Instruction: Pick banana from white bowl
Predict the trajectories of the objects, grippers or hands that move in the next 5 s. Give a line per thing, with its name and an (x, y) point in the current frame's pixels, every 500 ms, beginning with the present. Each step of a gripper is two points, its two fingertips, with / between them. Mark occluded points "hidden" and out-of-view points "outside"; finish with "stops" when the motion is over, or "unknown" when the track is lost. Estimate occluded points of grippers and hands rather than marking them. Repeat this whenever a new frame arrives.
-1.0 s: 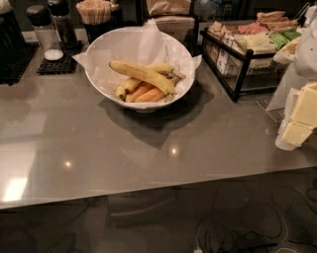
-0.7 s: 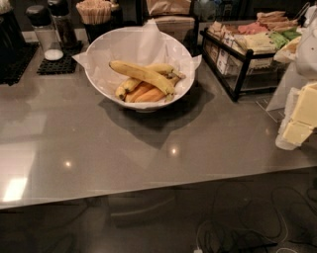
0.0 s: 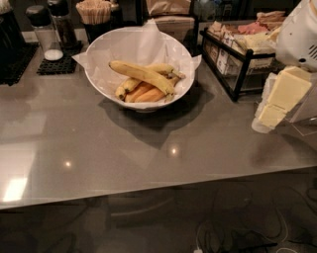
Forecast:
robot gripper with yellow fingers: (260, 128)/(270, 41) (246, 121)/(254, 37) (209, 102)/(213, 30) (197, 98)/(203, 29) (185, 95)/(193, 27) (166, 84)/(170, 23) (150, 75)/(151, 25) (150, 74)/(154, 41) (146, 87)/(154, 51) (145, 88)/(153, 56) (144, 90)/(151, 61)

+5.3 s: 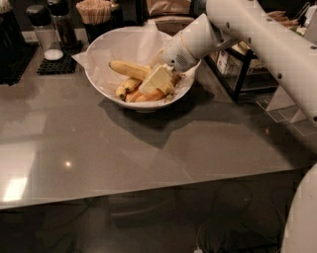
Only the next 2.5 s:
yellow banana: (144, 76) (144, 76) (144, 77) (145, 67) (145, 60) (145, 55)
robot gripper with yellow fingers: (143, 90)/(150, 64) (145, 86)/(149, 69) (147, 86)/(149, 72) (148, 76)/(152, 61) (149, 68)/(152, 52) (149, 64)/(151, 47)

